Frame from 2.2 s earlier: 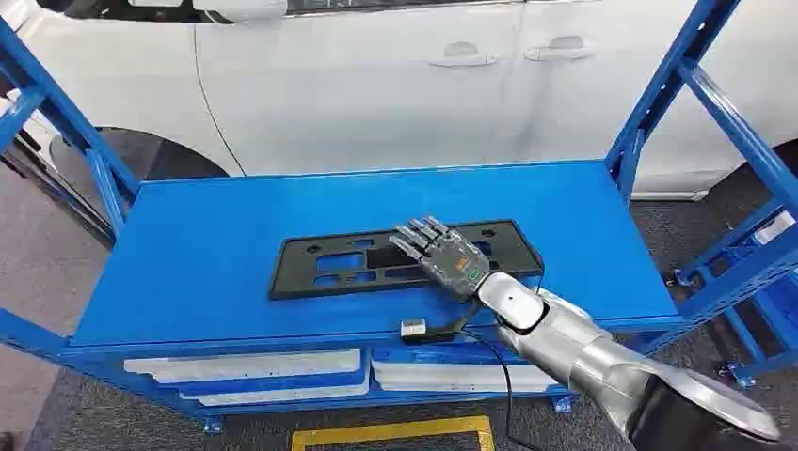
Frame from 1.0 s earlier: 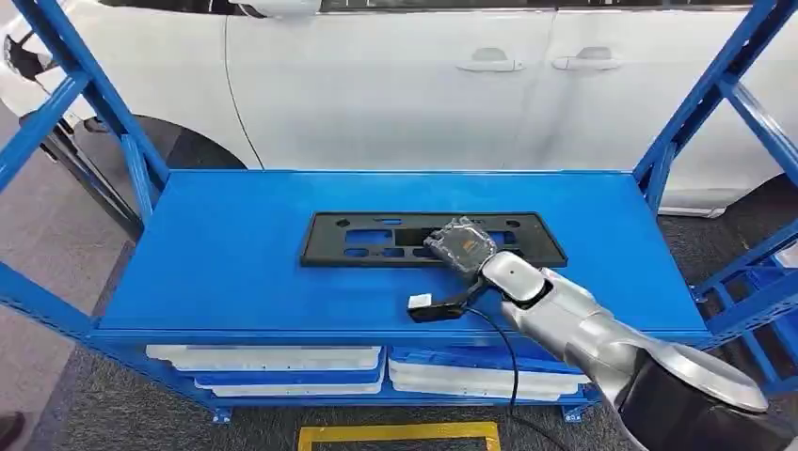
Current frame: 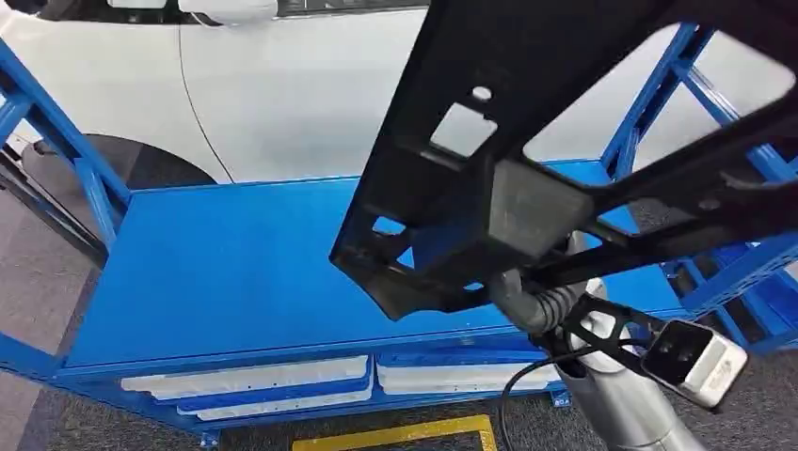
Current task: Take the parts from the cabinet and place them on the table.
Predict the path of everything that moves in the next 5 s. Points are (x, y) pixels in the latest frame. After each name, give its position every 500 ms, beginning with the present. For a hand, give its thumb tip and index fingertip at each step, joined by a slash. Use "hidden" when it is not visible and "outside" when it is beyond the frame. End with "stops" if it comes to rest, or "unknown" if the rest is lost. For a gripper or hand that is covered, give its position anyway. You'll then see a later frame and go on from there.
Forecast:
black license plate holder: (546, 164) (549, 187) (563, 201) (575, 204) (591, 197) (598, 194) (596, 194) (594, 199) (591, 197) (598, 199) (609, 206)
right robot hand: (496, 274)/(539, 244) (509, 299)/(549, 269) (525, 317)/(565, 285) (539, 317)/(580, 286) (556, 304)/(596, 273) (561, 296)/(602, 265) (556, 294)/(598, 263) (556, 305)/(598, 272) (550, 303)/(592, 270) (559, 303)/(601, 272) (576, 308)/(617, 279)

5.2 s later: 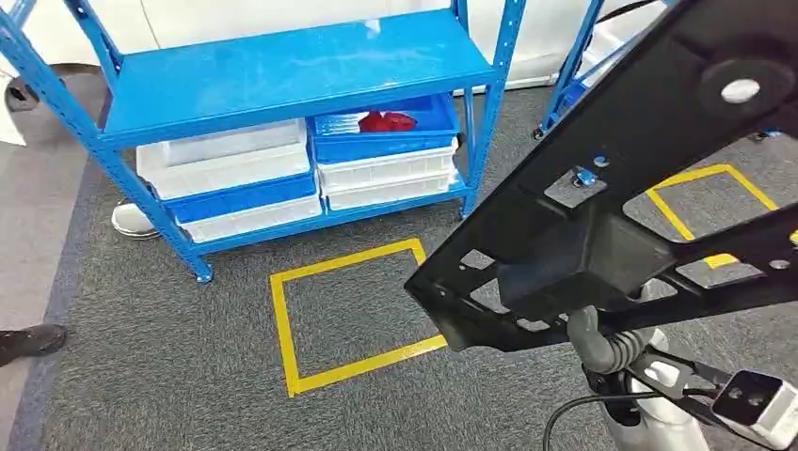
black license plate holder: (614, 209) (610, 235) (606, 261) (596, 263) (577, 230) (559, 198) (547, 183) (536, 177) (514, 167) (521, 167) (523, 175)
right robot hand: (582, 310)/(623, 282) (569, 331)/(613, 302) (556, 351)/(602, 322) (544, 353)/(590, 324) (534, 326)/(576, 298) (523, 299)/(562, 272) (516, 288)/(554, 261) (508, 282)/(546, 254) (494, 270)/(531, 243) (497, 272)/(536, 244) (500, 278)/(537, 250)

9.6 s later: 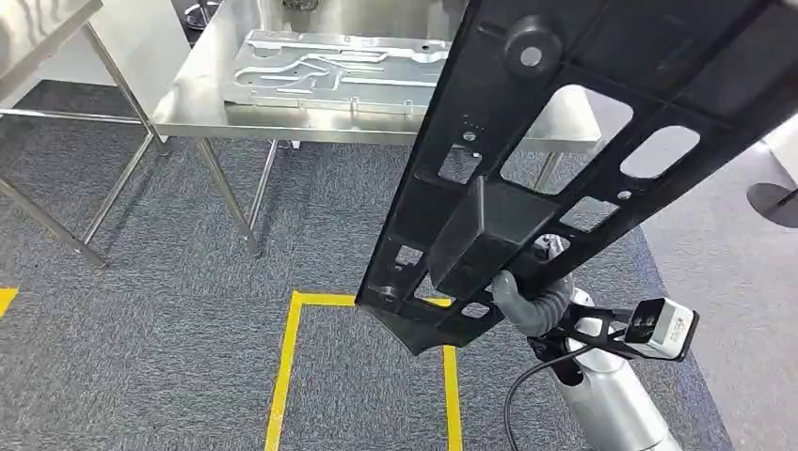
black license plate holder: (529, 171) (540, 172) (541, 175) (549, 173) (557, 169) (552, 169) (548, 172) (547, 171) (546, 158) (541, 126) (501, 98)
right robot hand: (503, 274)/(540, 247) (512, 274)/(550, 247) (512, 278)/(550, 250) (516, 277)/(554, 250) (522, 274)/(559, 246) (520, 272)/(557, 245) (517, 276)/(554, 248) (516, 276)/(554, 248) (515, 255)/(551, 229) (514, 207)/(545, 186) (487, 151)/(500, 131)

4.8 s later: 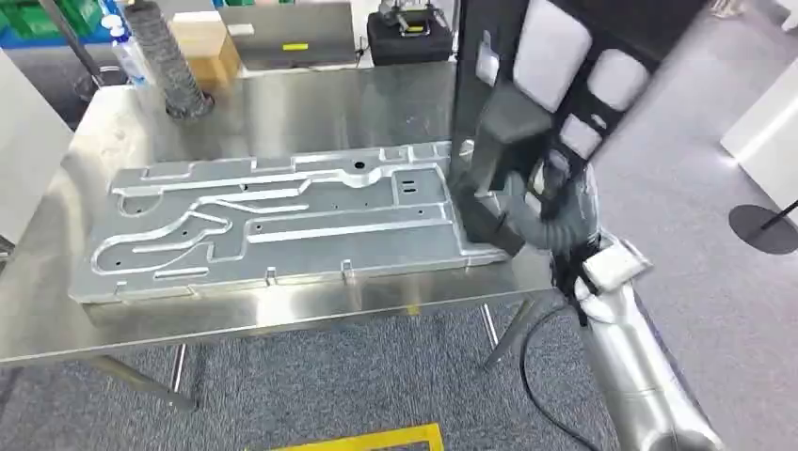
black license plate holder: (539, 107) (445, 83) (475, 172) (424, 213) (438, 219) (446, 223) (434, 220) (422, 210) (404, 189) (402, 163) (385, 138)
right robot hand: (512, 178)/(541, 159) (449, 110)/(439, 87) (469, 187)/(463, 172) (431, 225)/(424, 212) (427, 230)/(413, 212) (422, 227)/(410, 189) (498, 245)/(541, 150) (616, 319)/(705, 237) (612, 385)/(675, 344) (591, 446)/(640, 427) outside

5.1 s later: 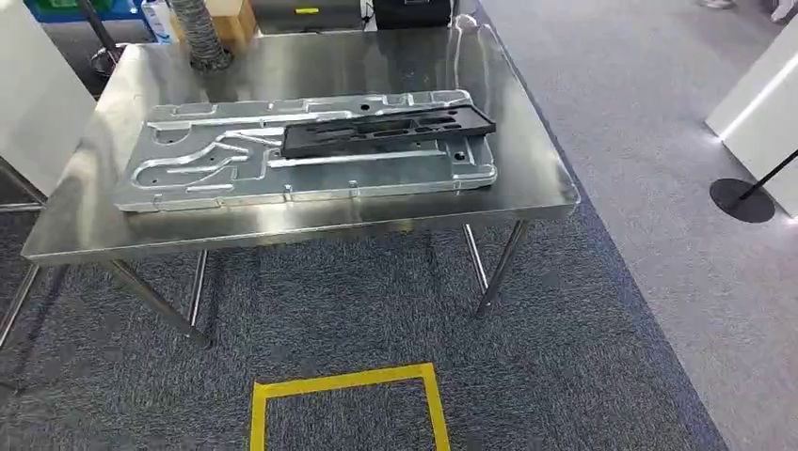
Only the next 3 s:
black license plate holder: (388, 131) (383, 107) (370, 88) (378, 74) (368, 56) (366, 46) (364, 39)

